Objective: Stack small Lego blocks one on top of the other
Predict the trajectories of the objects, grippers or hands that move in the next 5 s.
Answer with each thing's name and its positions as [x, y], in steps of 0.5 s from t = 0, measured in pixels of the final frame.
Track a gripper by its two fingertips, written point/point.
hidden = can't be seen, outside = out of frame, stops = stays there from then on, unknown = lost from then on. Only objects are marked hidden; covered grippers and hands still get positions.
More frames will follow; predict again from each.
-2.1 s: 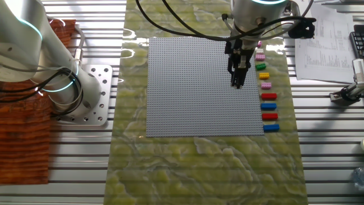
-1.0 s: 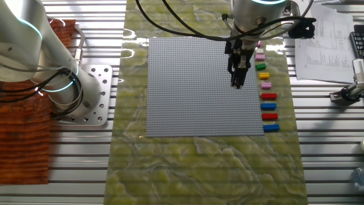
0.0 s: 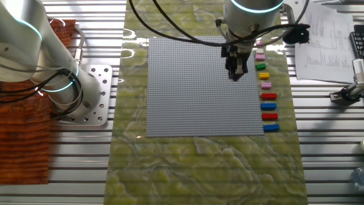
gripper: [230, 61]/[232, 76] [230, 67]/[230, 69] [230, 68]/[230, 68] [232, 71]/[232, 71] [239, 81]/[239, 81] [251, 90]/[252, 95] [262, 103]/[262, 103] [266, 109]/[266, 109] [268, 109]/[268, 109] [275, 104]/[275, 105] [276, 101]/[278, 107]

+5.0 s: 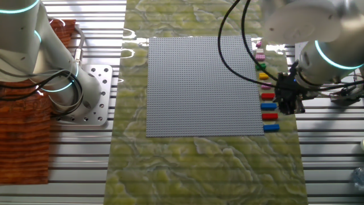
gripper: [276, 101]/[278, 107] [272, 109]/[273, 115] [269, 110]/[271, 122] [269, 113]/[271, 119] [270, 111]/[272, 122] [269, 111]/[271, 122] [269, 111]/[271, 121] [269, 111]/[271, 122] [259, 103]/[261, 113] [264, 114]/[265, 120] [264, 118]/[265, 124]

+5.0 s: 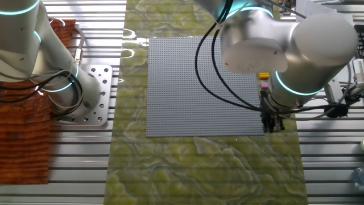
gripper: [264, 118]/[265, 124] [263, 119]/[266, 130] [264, 121]/[266, 132] [268, 121]/[271, 132] [268, 123]/[271, 131] [271, 124]/[272, 129] [270, 124]/[272, 129] [271, 124]/[272, 130] [271, 125]/[272, 129] [271, 125]/[272, 129] [272, 118]/[273, 122]

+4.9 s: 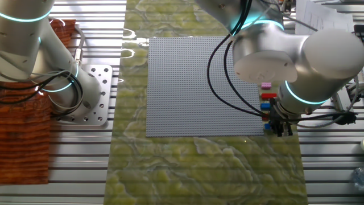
long blue Lego brick: [272, 126] [270, 113] [263, 103] [258, 98] [247, 96] [242, 97] stops
gripper: [272, 122]/[273, 126] [272, 110]/[272, 114] [266, 97]/[266, 101] [257, 95]/[257, 99] [246, 93]/[247, 97] [241, 93]/[242, 97] stops

